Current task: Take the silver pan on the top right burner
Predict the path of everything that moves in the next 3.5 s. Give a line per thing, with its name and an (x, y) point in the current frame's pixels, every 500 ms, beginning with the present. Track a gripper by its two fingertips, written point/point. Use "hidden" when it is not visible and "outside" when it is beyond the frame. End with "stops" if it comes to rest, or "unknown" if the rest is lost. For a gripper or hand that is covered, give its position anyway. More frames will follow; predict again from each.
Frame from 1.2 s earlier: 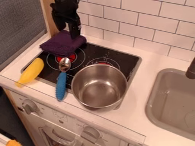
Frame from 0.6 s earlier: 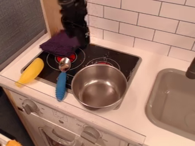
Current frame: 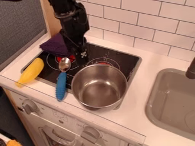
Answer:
silver pan: (99, 87) (99, 87) (101, 89) (113, 82) (126, 75) (134, 56) (126, 53) (125, 51)
black gripper: (83, 64)/(73, 52) (88, 83)/(77, 68) (87, 80)/(83, 76) (101, 69)/(97, 66) (115, 57)/(111, 55) (120, 42)/(117, 40) (113, 40)/(109, 38) (111, 40)/(107, 38)

